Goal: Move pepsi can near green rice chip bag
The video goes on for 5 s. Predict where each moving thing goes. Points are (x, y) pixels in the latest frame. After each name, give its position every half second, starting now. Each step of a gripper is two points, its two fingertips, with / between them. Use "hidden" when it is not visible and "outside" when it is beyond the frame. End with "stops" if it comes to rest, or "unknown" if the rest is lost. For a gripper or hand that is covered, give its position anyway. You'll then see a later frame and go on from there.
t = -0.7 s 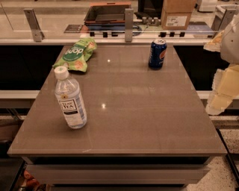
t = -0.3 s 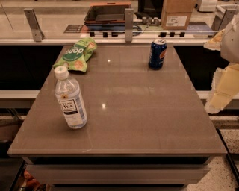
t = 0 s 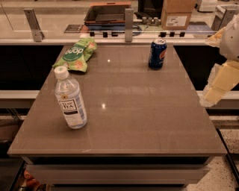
robot gripper: (204, 103)/(206, 42) (191, 94)/(210, 45) (177, 86)/(207, 48) (170, 73)/(204, 40) (165, 64)/(199, 35) (158, 60)/(190, 35) (148, 63)/(176, 40) (147, 61)/(175, 39) (147, 59)/(174, 38) (150, 52)/(166, 40) (151, 49)/(163, 41)

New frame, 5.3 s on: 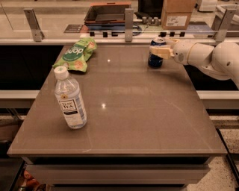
blue pepsi can: (157, 53) (153, 51) (150, 50) (142, 43) (131, 38) (121, 39) (112, 44) (104, 50) (97, 56) stops
robot gripper: (151, 49)/(162, 41) (147, 48)/(159, 39) (144, 46)/(156, 37) (135, 40)/(147, 31) (124, 35)/(136, 25) (114, 37)/(125, 26) (105, 41)/(117, 30) (97, 47)/(109, 37) (89, 53)/(101, 43) (88, 53)/(100, 43) (87, 54)/(99, 43)

